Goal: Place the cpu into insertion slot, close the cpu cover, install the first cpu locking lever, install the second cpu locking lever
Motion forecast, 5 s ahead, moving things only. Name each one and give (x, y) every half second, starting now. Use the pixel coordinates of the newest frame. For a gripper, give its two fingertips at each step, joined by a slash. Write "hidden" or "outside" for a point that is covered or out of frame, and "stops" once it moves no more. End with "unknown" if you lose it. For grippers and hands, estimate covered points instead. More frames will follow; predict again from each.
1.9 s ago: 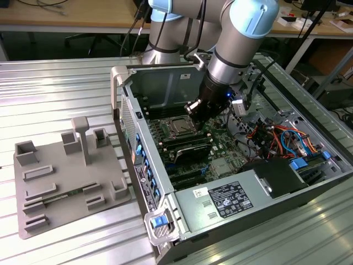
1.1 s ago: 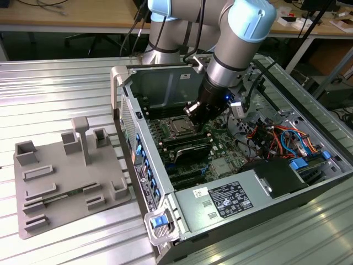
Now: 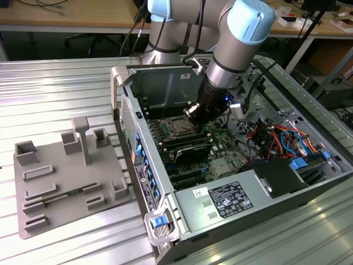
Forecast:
gripper: (198, 128)/(198, 128) (199, 130)/(198, 130) (197, 131)/(197, 131) (195, 132)/(194, 132) (191, 133)/(191, 133) (187, 134)/(187, 134) (184, 135)/(184, 135) (175, 137)/(175, 137) (177, 132)/(176, 132) (184, 131)/(183, 131) (191, 130)/(191, 130)

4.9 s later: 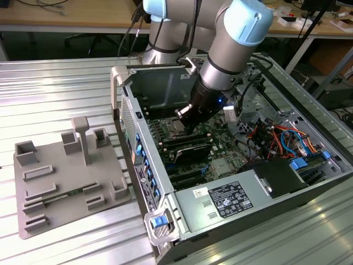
gripper: (190, 130)/(190, 130) (197, 129)/(196, 129) (200, 129)/(200, 129) (200, 131)/(200, 131) (199, 131)/(199, 131) (197, 131)/(196, 131) (194, 132)/(194, 132) (188, 134)/(187, 134) (181, 136)/(180, 136) (175, 137)/(175, 137) (173, 136)/(172, 136)

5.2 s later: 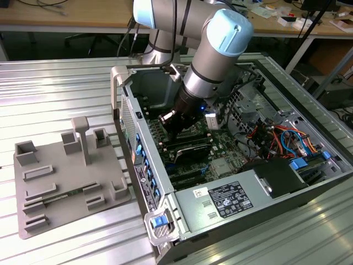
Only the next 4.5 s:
gripper: (173, 135)/(172, 135) (172, 136)/(172, 136) (172, 135)/(171, 135) (172, 135)/(171, 135) (172, 136)/(172, 137) (173, 136)/(172, 136) (176, 133)/(176, 133) (180, 131)/(180, 131) (185, 129)/(185, 129) (189, 126)/(188, 126)

